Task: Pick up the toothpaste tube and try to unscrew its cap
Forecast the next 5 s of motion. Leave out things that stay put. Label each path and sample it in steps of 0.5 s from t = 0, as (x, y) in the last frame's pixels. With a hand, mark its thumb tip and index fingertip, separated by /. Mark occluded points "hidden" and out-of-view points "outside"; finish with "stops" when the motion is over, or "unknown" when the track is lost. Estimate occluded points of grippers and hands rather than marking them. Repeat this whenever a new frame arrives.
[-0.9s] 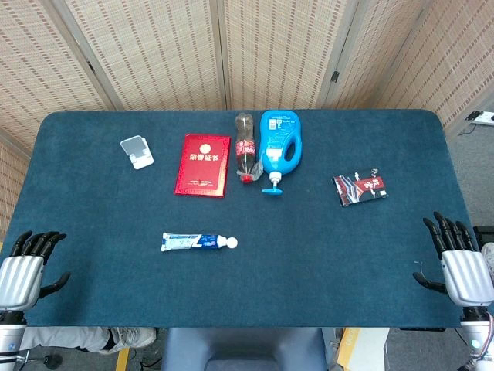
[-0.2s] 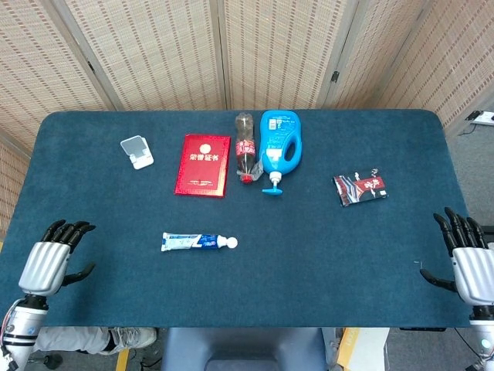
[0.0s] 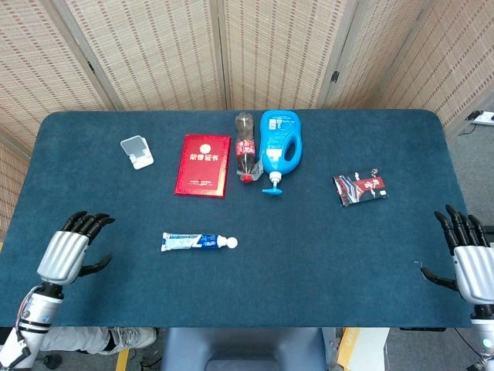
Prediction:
blue and white toothpaste tube: (197, 242) (197, 242) (197, 242) (197, 242) (194, 238) (192, 236) (193, 232) (198, 225) (209, 228) (219, 236) (224, 237)
left robot hand: (110, 257)/(113, 220) (161, 249)/(171, 213) (182, 255)/(195, 222) (188, 251)/(198, 227) (186, 248)/(194, 226) (184, 245)/(191, 225) (184, 240)/(188, 224) (187, 233)/(189, 219) (195, 236)/(200, 221) (205, 243)/(211, 228) (209, 244)/(215, 229)
right robot hand: (421, 269)/(435, 213) (423, 269)/(437, 213) (425, 270)/(440, 213) (426, 271)/(442, 214) (428, 271)/(443, 215) (429, 271)/(445, 215) (428, 271)/(445, 215) (406, 267)/(415, 210) (358, 258)/(353, 203) (308, 249)/(293, 197) (277, 245)/(259, 195)

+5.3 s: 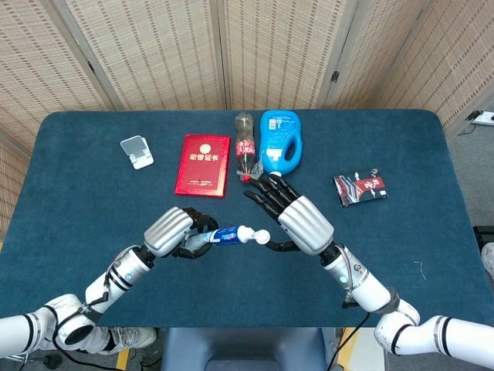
blue and white toothpaste tube: (225, 237) (224, 239) (220, 240) (208, 226) (215, 228) (218, 229) (218, 229) (217, 229) (215, 228) (212, 230) (205, 235)
left robot hand: (211, 244)/(216, 230) (211, 245)/(216, 230) (209, 246)/(215, 232) (197, 236)/(201, 220) (204, 238)/(208, 222) (210, 239)/(213, 223) (211, 239)/(214, 223) (211, 239)/(214, 223) (209, 237)/(212, 221) (204, 238)/(208, 224) (195, 243)/(200, 229)
right robot hand: (265, 243)/(245, 193) (265, 243)/(238, 189) (257, 237)/(235, 187) (262, 254)/(243, 196) (242, 265)/(229, 200) (231, 261)/(218, 198) (223, 259)/(211, 198) (216, 258)/(205, 197) (218, 259)/(206, 199) (230, 258)/(219, 196) (262, 252)/(253, 186)

